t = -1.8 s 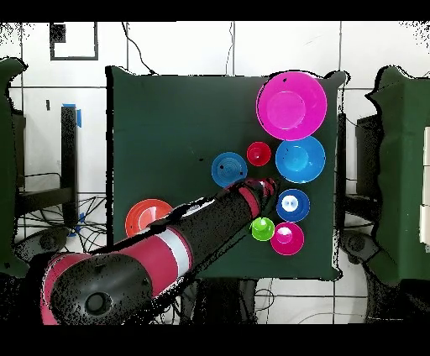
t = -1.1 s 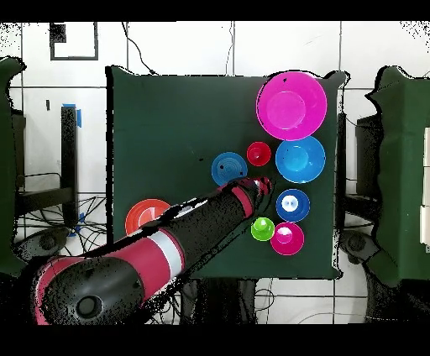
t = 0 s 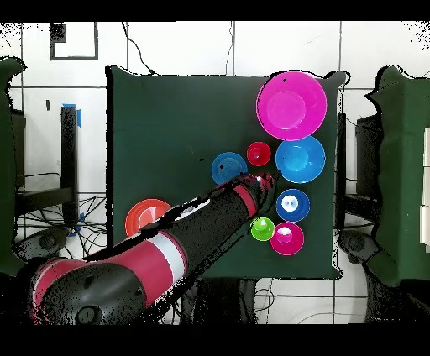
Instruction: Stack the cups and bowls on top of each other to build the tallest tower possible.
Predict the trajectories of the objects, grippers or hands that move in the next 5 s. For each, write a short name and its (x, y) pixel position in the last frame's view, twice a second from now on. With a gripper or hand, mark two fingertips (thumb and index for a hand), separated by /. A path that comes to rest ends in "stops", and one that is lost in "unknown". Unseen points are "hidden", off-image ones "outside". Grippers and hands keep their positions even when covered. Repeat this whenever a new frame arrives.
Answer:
light blue bowl: (300, 159) (300, 159) (300, 159) (300, 159) (300, 159) (300, 159) (302, 158) (305, 168) (304, 165) (304, 163) (311, 158)
gripper: (264, 171)/(275, 170) (270, 172)/(281, 171) (271, 173)/(282, 172) (271, 173)/(282, 173) (270, 172)/(281, 171) (273, 174)/(284, 173) (278, 173)/(288, 172) (281, 170)/(281, 170) (280, 170)/(280, 170) (279, 167)/(279, 167) (283, 158)/(283, 158)

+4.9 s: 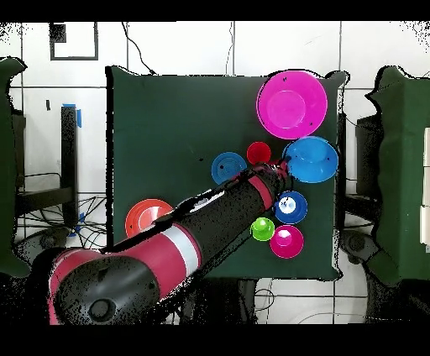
light blue bowl: (310, 159) (316, 147) (325, 142) (333, 142) (322, 146) (307, 152) (300, 140) (296, 120) (295, 95) (294, 78) (288, 81)
gripper: (283, 158)/(283, 158) (287, 147)/(287, 147) (294, 140)/(294, 140) (299, 139)/(299, 139) (290, 140)/(290, 140) (276, 143)/(276, 143) (269, 138)/(269, 138) (265, 109)/(265, 109) (265, 86)/(265, 86) (262, 66)/(262, 66) (258, 60)/(258, 60)

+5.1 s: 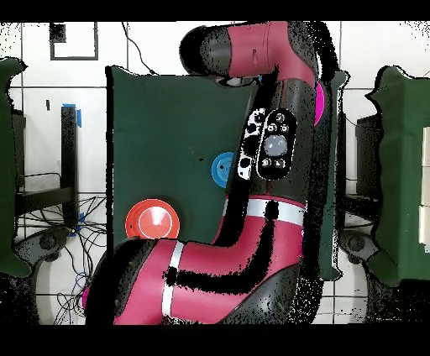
light blue bowl: (286, 81) (282, 88) (286, 84) (296, 76) (300, 75) (296, 81) (289, 89) (289, 89) (289, 89) (288, 91) (288, 95)
gripper: (257, 61)/(257, 61) (254, 70)/(254, 70) (255, 82)/(255, 82) (262, 70)/(262, 70) (266, 61)/(266, 61) (261, 68)/(261, 68) (254, 84)/(254, 84) (255, 82)/(255, 82) (255, 79)/(255, 79) (254, 84)/(254, 84) (254, 91)/(254, 91)

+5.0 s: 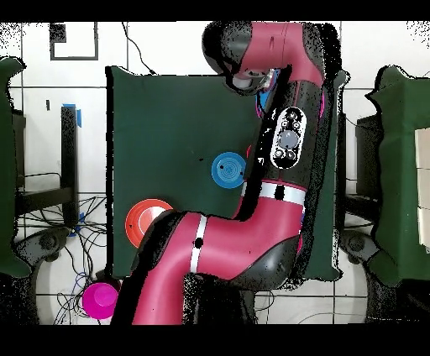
light blue bowl: (288, 95) (288, 95) (290, 94) (297, 92) (299, 92) (299, 92) (299, 91) (297, 90) (295, 89) (295, 96) (294, 103)
gripper: (254, 91)/(254, 91) (254, 91)/(254, 91) (256, 87)/(256, 87) (262, 84)/(262, 84) (266, 84)/(266, 84) (263, 83)/(263, 83) (263, 83)/(263, 83) (262, 82)/(262, 82) (260, 81)/(260, 81) (254, 81)/(264, 82) (252, 80)/(266, 82)

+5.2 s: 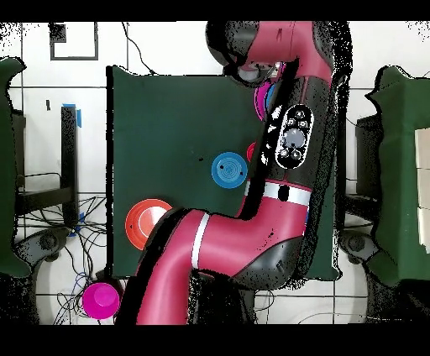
gripper: (252, 80)/(266, 81) (255, 80)/(269, 81) (255, 80)/(270, 81) (256, 79)/(271, 80) (244, 79)/(259, 80) (225, 84)/(241, 84) (209, 103)/(224, 103) (205, 112)/(219, 113) (206, 120)/(219, 122) (206, 123)/(218, 125) (202, 125)/(214, 127)

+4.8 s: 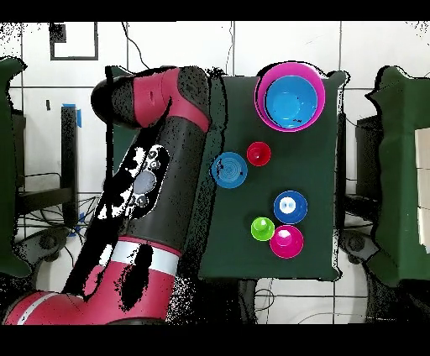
human hand: outside outside outside (428, 91)/(427, 101) (428, 123)/(423, 132) (428, 118)/(427, 127) outside outside (428, 128)/(426, 137) (428, 133)/(427, 142) (428, 135)/(428, 144)
gripper: (202, 124)/(214, 127) (204, 124)/(216, 126) (211, 132)/(222, 135) (217, 143)/(228, 146) (220, 153)/(231, 155) (218, 158)/(229, 161) (215, 155)/(226, 159) (209, 154)/(220, 158) (203, 153)/(214, 157) (203, 156)/(213, 160) (204, 159)/(215, 162)

